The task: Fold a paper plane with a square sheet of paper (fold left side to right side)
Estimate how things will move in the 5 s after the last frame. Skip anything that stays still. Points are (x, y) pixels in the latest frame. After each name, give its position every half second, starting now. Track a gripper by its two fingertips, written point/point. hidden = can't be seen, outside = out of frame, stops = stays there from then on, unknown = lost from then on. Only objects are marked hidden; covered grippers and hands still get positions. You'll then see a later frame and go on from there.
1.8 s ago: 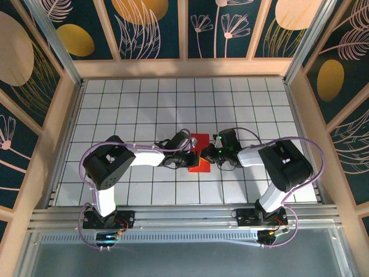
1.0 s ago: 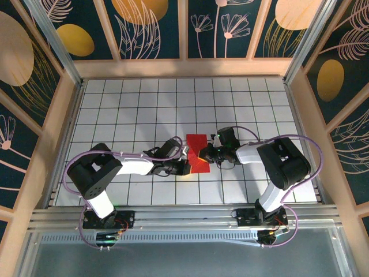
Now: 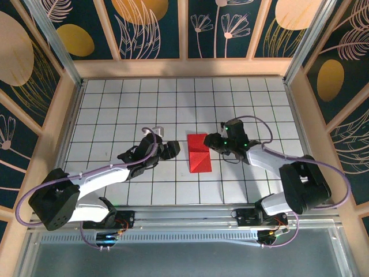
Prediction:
red folded paper: (199, 153) (199, 153) (199, 153) (197, 152) (193, 149) (192, 148) (192, 148) (192, 148) (192, 149) (197, 136) (205, 120)
robot's left gripper: (166, 147)/(177, 145) (176, 146)/(187, 144) (187, 153)/(193, 152) (192, 152)/(194, 152) (189, 146)/(189, 146) (187, 145)/(187, 145) (187, 145)/(187, 145) (187, 147)/(187, 147) (186, 149)/(186, 149) (182, 150)/(186, 148) (159, 127)/(172, 120)
robot's right gripper: (205, 142)/(210, 145) (216, 134)/(227, 141) (218, 137)/(229, 145) (219, 138)/(229, 146) (212, 142)/(219, 147) (199, 144)/(205, 149) (195, 140)/(200, 144) (194, 140)/(198, 145) (193, 143)/(197, 146) (195, 146)/(195, 146) (207, 120)/(207, 120)

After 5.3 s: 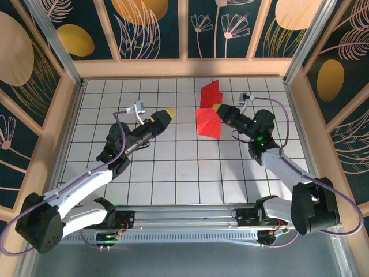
red folded paper: (209, 111) (202, 104) (199, 102) (198, 105) (189, 113) (175, 116) (171, 133) (173, 146) (179, 147) stops
robot's left gripper: (167, 116)/(173, 111) (185, 118)/(188, 114) (195, 117)/(196, 115) (195, 117)/(195, 116) (186, 123)/(186, 123) (173, 130)/(173, 130) (166, 141)/(167, 141) (174, 154)/(174, 154) (185, 152)/(193, 152) (170, 131)/(179, 126) (151, 142)/(159, 134)
robot's right gripper: (214, 106)/(214, 106) (209, 99)/(209, 99) (206, 99)/(206, 99) (206, 100)/(206, 100) (222, 102)/(230, 106) (240, 113)/(259, 122) (243, 113)/(262, 124) (240, 117)/(259, 127) (236, 119)/(255, 128) (214, 130)/(223, 134) (190, 144)/(192, 145)

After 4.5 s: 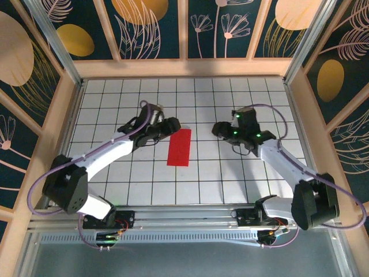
robot's left gripper: (170, 131)/(179, 126) (151, 142)/(159, 134) (150, 145)/(158, 136) (159, 150)/(166, 144) (167, 151)/(173, 147) (168, 152)/(173, 149) (171, 152)/(176, 150) (170, 152)/(173, 151) (170, 151)/(170, 151) (172, 149)/(172, 149) (173, 149)/(173, 149)
robot's right gripper: (214, 130)/(222, 134) (190, 144)/(192, 145) (186, 143)/(186, 143) (186, 147)/(186, 147) (186, 148)/(186, 148) (186, 148)/(186, 148) (186, 148)/(186, 148) (186, 148)/(186, 148) (186, 141)/(194, 142) (181, 165)/(194, 156) (180, 176)/(192, 163)

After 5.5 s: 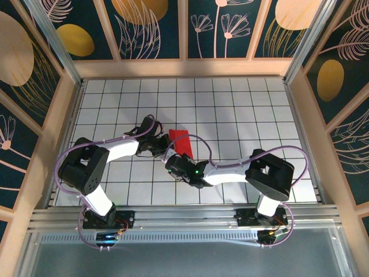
robot's left gripper: (174, 149)/(174, 148) (174, 149)/(174, 149) (164, 139)/(170, 135) (177, 139)/(178, 138) (182, 146)/(183, 145) stops
robot's right gripper: (174, 168)/(182, 159) (178, 163)/(178, 163) (178, 164)/(178, 164) (176, 165)/(176, 165) (177, 166)/(177, 166) (182, 162)/(182, 162) (182, 159)/(182, 159) stops

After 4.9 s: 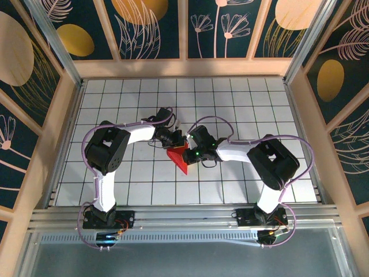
robot's left gripper: (183, 146)/(183, 146) (183, 146)/(184, 146) (184, 140)/(186, 139) (167, 138)/(168, 137) (177, 152)/(178, 152) (177, 158)/(177, 158) stops
robot's right gripper: (184, 158)/(184, 158) (184, 159)/(184, 159) (184, 159)/(184, 159) (184, 159)/(184, 159) (183, 159)/(183, 159) (183, 159)/(183, 158) (182, 158)/(183, 158) (181, 157)/(185, 156) (188, 155)/(189, 155) (181, 170)/(181, 170) (181, 169)/(181, 169)

